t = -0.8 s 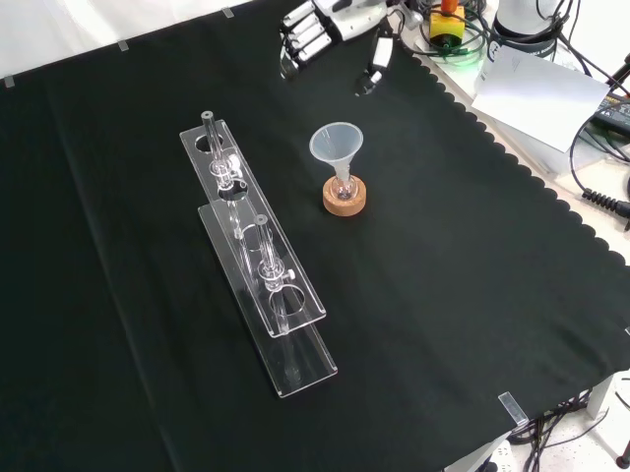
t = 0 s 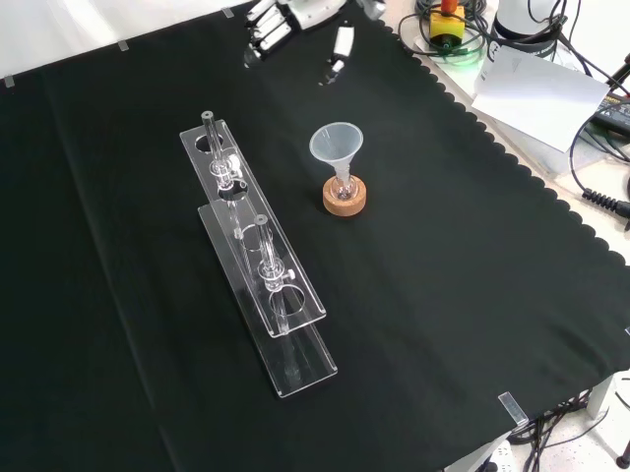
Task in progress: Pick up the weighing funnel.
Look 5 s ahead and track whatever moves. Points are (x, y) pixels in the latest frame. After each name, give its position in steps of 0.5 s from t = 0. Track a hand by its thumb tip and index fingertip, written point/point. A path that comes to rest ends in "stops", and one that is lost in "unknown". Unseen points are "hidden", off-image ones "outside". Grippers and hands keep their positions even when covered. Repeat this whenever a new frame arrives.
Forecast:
white five-fingered robot hand: (322, 84)/(247, 67) (296, 92)/(225, 82) (277, 102)/(209, 93) (259, 126)/(197, 121) (259, 136)/(200, 131) (260, 147)/(202, 141) (258, 151)/(203, 146) (256, 156)/(205, 150) (254, 159)/(206, 153) (253, 161)/(209, 155) (251, 161)/(214, 157)

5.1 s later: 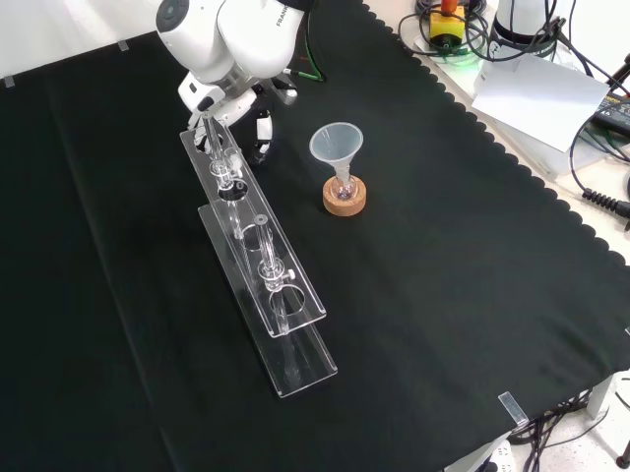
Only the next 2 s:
small glass weighing funnel with white powder: (233, 163) (237, 163) (238, 159) (233, 135) (238, 111)
white five-fingered robot hand: (251, 161)/(216, 157) (251, 163)/(219, 159) (255, 158)/(219, 153) (251, 134)/(213, 130) (258, 110)/(219, 105)

